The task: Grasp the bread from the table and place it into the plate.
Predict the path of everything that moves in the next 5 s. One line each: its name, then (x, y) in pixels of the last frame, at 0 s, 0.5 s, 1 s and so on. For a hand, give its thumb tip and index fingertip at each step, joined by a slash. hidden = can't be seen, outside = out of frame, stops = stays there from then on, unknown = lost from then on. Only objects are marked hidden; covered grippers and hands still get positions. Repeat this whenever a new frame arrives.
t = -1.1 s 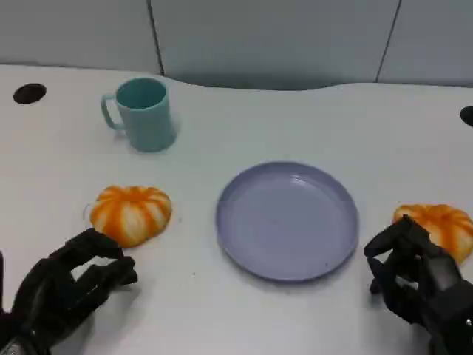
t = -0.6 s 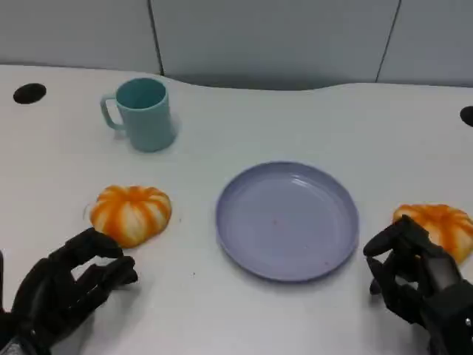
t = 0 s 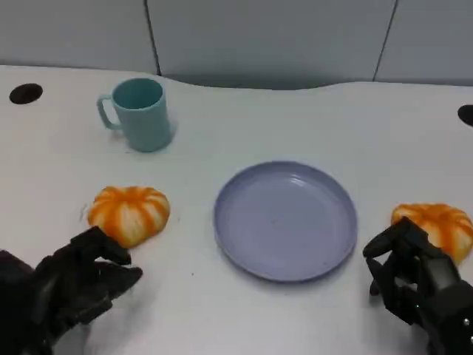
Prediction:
orange striped bread roll: (131, 215) (131, 215) (131, 215) (131, 215) (127, 214) (125, 209) (142, 190) (203, 128) (267, 160) (286, 193) (276, 218)
left black robot hand: (140, 273)/(129, 261) (132, 231)/(141, 197) (120, 222)/(136, 159) (126, 244)/(140, 176) (126, 250)/(135, 189) (121, 242)/(130, 193) (145, 223)/(147, 181) (207, 171)/(206, 116) (262, 196)/(271, 147) (277, 216)/(297, 166) (267, 220)/(297, 155)
right black robot hand: (369, 261)/(365, 254) (364, 258)/(361, 251) (363, 258)/(360, 251) (362, 258)/(359, 252) (364, 263)/(361, 256) stops

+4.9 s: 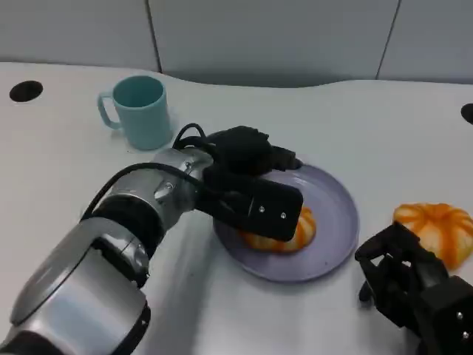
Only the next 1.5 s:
left black robot hand: (266, 226)/(299, 164) (270, 200)/(288, 120) (152, 188)/(174, 102) (138, 249)/(142, 212)

